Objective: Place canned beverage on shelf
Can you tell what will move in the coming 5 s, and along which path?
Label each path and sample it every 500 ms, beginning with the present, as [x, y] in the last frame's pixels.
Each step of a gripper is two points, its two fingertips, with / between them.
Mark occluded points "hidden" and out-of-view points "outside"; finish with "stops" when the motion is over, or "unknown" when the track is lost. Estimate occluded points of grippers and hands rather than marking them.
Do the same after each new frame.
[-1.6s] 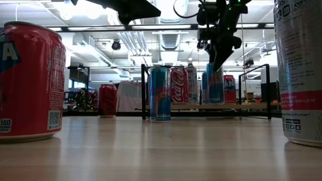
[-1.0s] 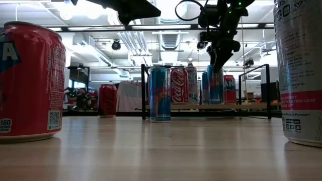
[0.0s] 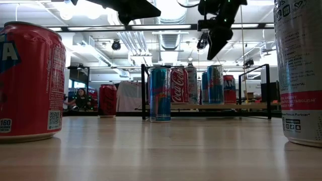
robot's right gripper: [210, 59]/[209, 60] [205, 49]/[205, 51] [213, 61]/[213, 61] [216, 64]/[216, 64] [221, 64]/[221, 64] [221, 64]/[221, 64] [222, 57]/[222, 57] [222, 67]/[222, 67] stops

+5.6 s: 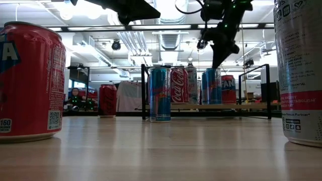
robot's right gripper: [215, 67]/[215, 68] [214, 70]/[214, 70] [223, 69]/[223, 69] [221, 69]/[221, 69] [220, 65]/[220, 65] [208, 64]/[208, 64] [212, 68]/[212, 68] [213, 69]/[213, 69] [214, 69]/[214, 69] [213, 68]/[213, 68] [223, 63]/[223, 63]

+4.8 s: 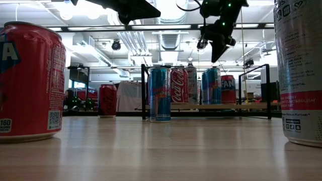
robot's left gripper: [159, 14]/[159, 14] [159, 14]/[159, 14] [159, 14]/[159, 14] [159, 14]/[159, 14] [159, 14]/[159, 14] [159, 7]/[159, 7] [132, 3]/[132, 3] outside outside outside [49, 9]/outside
robot's right gripper: [214, 62]/[214, 62] [224, 66]/[224, 66] [222, 69]/[222, 69] [221, 68]/[222, 68] [219, 51]/[219, 51] [213, 31]/[213, 31] [215, 20]/[215, 20] [221, 20]/[221, 20] [229, 20]/[229, 20] [235, 18]/[235, 18] [237, 22]/[237, 22]

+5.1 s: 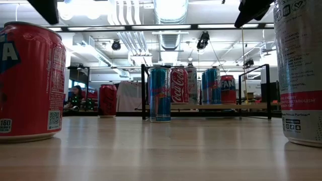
orange Fanta can: [29, 82] [30, 83] [32, 83] [55, 70] [93, 46] [130, 23] [156, 19] [182, 15] [200, 10] [205, 6] [207, 5]
robot's left gripper: [54, 22]/outside [56, 34]/[14, 12] [54, 59]/[18, 53] [55, 67]/[24, 64] [88, 26]/[61, 15] [133, 2]/outside [167, 6]/[161, 4] [187, 4]/[186, 2] [190, 2]/outside outside outside
robot's right gripper: [238, 23]/[238, 24] [238, 23]/[238, 24] [238, 23]/[238, 24] [237, 23]/[237, 23] [231, 17]/[231, 17] [236, 16]/[236, 16] [253, 20]/[253, 21] [244, 16]/[244, 16] [230, 10]/[226, 16] [217, 5]/[213, 15] [210, 11]/[208, 17]

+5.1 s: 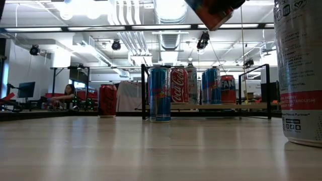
orange Fanta can: [207, 5] [222, 16] [231, 7] [228, 5] [228, 5] [224, 7] [214, 14] [206, 19] [205, 21] [207, 21] [226, 39]
robot's left gripper: outside outside outside outside outside outside [205, 4]/outside [200, 14]/[213, 9] [199, 14]/[213, 9] [202, 10]/[218, 2] [187, 5]/outside
robot's right gripper: [211, 13]/[209, 18] [225, 22]/[223, 28] [230, 5]/[224, 17] [224, 1]/[218, 12] outside/[218, 11] outside/[217, 13] outside/[220, 10] outside/[211, 4] outside/[200, 6] outside/[202, 5] [223, 17]/[221, 21]

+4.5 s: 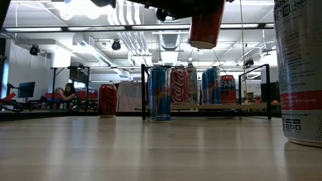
orange Fanta can: [207, 21] [226, 39] [237, 56] [236, 74] [237, 84] [237, 85] stops
robot's left gripper: [202, 10]/[218, 2] [187, 5]/outside outside outside outside outside outside outside outside outside outside
robot's right gripper: outside/[202, 5] [223, 17]/[221, 21] [231, 45]/[231, 48] [229, 63]/[231, 66] [228, 71]/[232, 74] [229, 73]/[233, 74] [228, 73]/[233, 74] [227, 72]/[232, 74] [224, 58]/[229, 60] [220, 40]/[222, 44] [230, 57]/[230, 57]

